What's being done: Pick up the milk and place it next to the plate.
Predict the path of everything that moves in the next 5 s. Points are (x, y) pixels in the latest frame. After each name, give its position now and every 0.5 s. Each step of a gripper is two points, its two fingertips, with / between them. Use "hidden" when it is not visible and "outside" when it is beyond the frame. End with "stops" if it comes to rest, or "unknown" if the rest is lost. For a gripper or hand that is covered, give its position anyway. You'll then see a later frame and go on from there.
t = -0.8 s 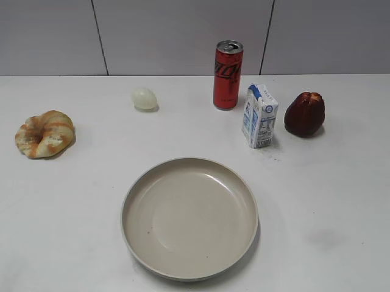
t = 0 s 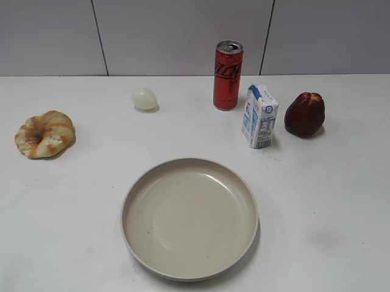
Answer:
white and blue milk carton: (260, 116) (260, 116) (260, 116) (260, 116) (262, 116) (263, 116) (248, 107) (223, 92) (201, 104) (195, 124) (190, 135)
robot's right gripper: outside outside (332, 57)/(368, 49) (250, 77)/(284, 70) (243, 113)/(270, 108) (249, 112)/(262, 109) (251, 89)/(264, 85) (219, 81)/(227, 73) (186, 111)/(190, 99) (181, 133)/(182, 121) (180, 141)/(182, 126)

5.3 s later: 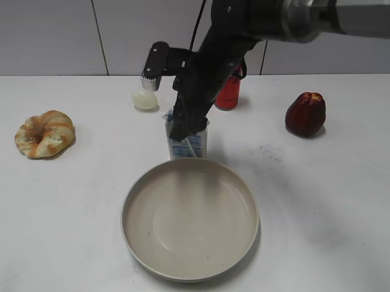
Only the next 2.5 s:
robot's right gripper: (176, 137)/(180, 116) (237, 28)/(260, 9) outside outside stops

